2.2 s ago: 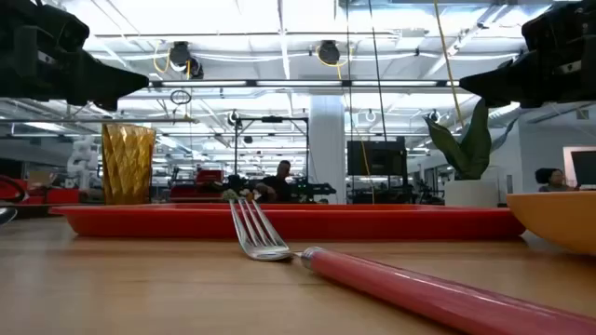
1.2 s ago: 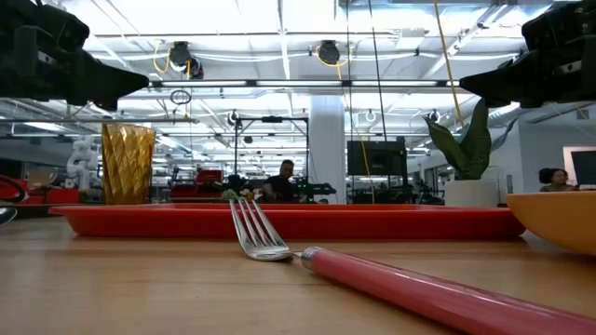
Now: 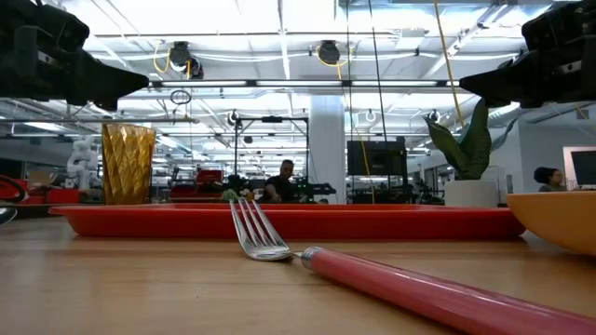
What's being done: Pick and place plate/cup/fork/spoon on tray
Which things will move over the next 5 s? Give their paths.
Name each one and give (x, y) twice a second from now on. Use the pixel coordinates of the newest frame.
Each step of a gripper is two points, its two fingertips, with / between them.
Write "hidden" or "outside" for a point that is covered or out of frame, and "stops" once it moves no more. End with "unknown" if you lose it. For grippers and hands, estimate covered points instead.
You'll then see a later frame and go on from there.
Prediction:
robot's left gripper: (148, 81)/(146, 80) (148, 81)/(146, 80) (148, 81)/(146, 80) (148, 77)/(146, 76) (145, 24)/(143, 22) outside outside (150, 42)/(150, 42) (139, 75)/(145, 74) (146, 103)/(154, 104) (139, 112)/(148, 115)
robot's right gripper: (464, 97)/(462, 97) (464, 97)/(462, 97) (464, 97)/(462, 97) (464, 97)/(462, 97) (464, 97)/(462, 97) (463, 95)/(462, 96) (462, 72)/(461, 73) (464, 63)/(463, 65) (457, 61)/(456, 63) (459, 43)/(457, 46) (460, 51)/(459, 53)

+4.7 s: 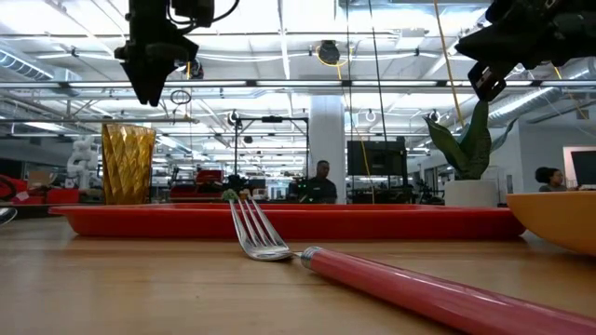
amber textured cup: (128, 167) (128, 167) (126, 167) (115, 165) (114, 155) (145, 119) (169, 89) (193, 115) (207, 140) (197, 161) (196, 166)
robot's left gripper: (145, 104)/(154, 106) (130, 125)/(137, 129) (129, 135)/(133, 139) (130, 136)/(130, 137) (118, 132)/(118, 132) (155, 79)/(155, 79) (171, 55)/(171, 54) (196, 85)/(196, 85) (208, 107)/(208, 107) (200, 131)/(201, 131) (202, 133)/(202, 134)

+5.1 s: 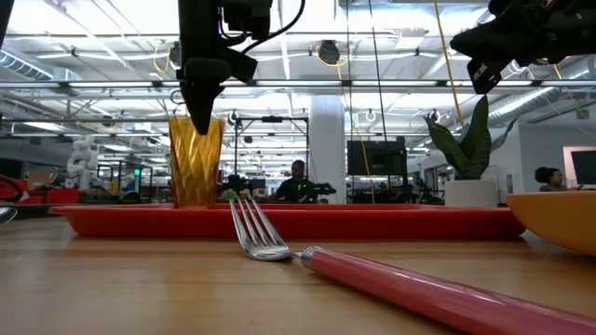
orange plate: (579, 221) (579, 221) (579, 221) (579, 221) (579, 221) (579, 221) (579, 221) (579, 221) (579, 221) (584, 220) (589, 213)
robot's left gripper: (202, 133)/(203, 134) (200, 110)/(201, 110) (187, 63)/(188, 60) (168, 1)/outside outside outside outside outside outside stops
robot's right gripper: (453, 42)/(451, 44) (453, 42)/(451, 44) (450, 48)/(449, 50) (468, 52)/(467, 55) outside outside outside outside stops

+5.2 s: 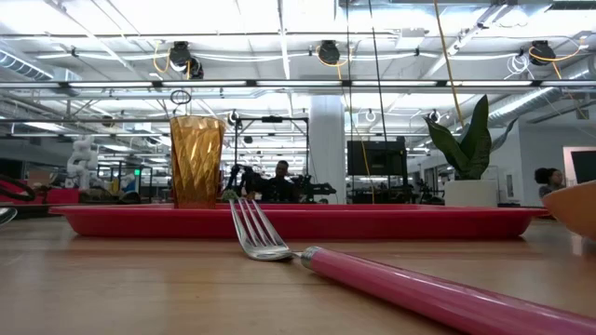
orange plate: (590, 210) (594, 200) (592, 200) (592, 204) (592, 209) (591, 204) (591, 196) (593, 206) (594, 212) (592, 213) (594, 194)

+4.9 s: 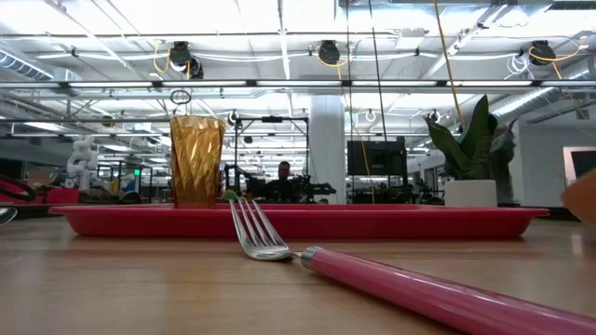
orange plate: (594, 196) (594, 179) (581, 84) (520, 57) (419, 42) (311, 42) (274, 83) (262, 105) (258, 116) (261, 138) (280, 162)
robot's right gripper: outside outside outside outside outside (358, 11)/(358, 11) (324, 72)/(324, 72) (308, 94)/(308, 94) (290, 107)/(290, 107) (297, 131)/(297, 131) (322, 153)/(322, 153)

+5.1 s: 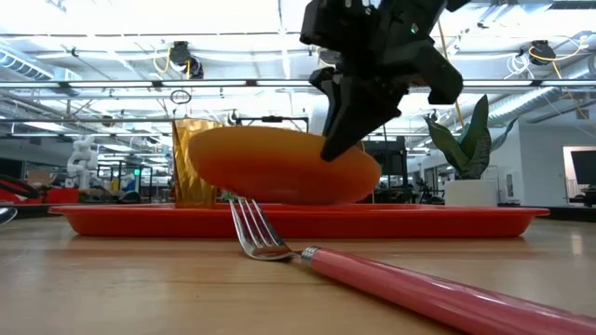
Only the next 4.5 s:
orange plate: (284, 167) (285, 178) (286, 190) (282, 197) (277, 205) stops
robot's right gripper: (325, 158)/(325, 158) (330, 169)/(330, 169) (325, 191)/(325, 191) (312, 183)/(309, 182) (312, 183)/(308, 180) (323, 158)/(319, 156) outside outside (389, 63)/(385, 70) (350, 83)/(345, 99)

